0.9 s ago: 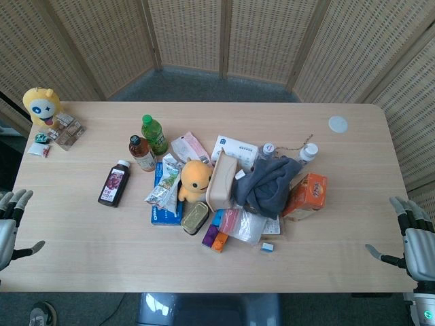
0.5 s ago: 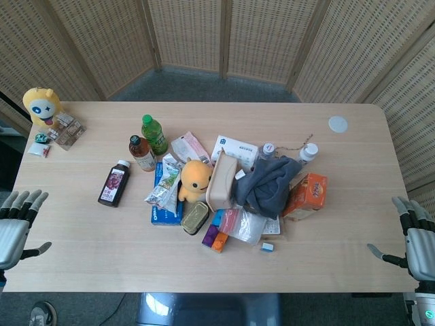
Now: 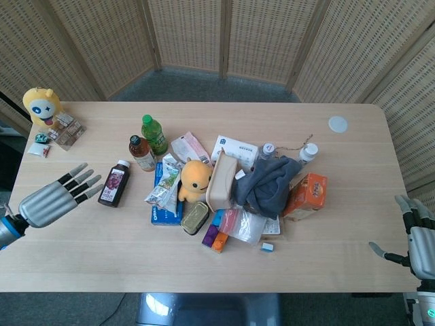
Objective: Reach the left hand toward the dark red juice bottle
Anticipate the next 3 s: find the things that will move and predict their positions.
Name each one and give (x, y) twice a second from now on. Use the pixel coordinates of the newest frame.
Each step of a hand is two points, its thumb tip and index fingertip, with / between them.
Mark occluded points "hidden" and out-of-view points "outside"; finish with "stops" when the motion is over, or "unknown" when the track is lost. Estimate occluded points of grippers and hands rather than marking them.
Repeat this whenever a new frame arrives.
left robot hand: (83, 196)/(102, 186) (109, 185)/(124, 182) (113, 180)/(129, 176) (116, 179)/(135, 176) (119, 181)/(132, 188) (112, 178)/(130, 184) (98, 166)/(125, 172)

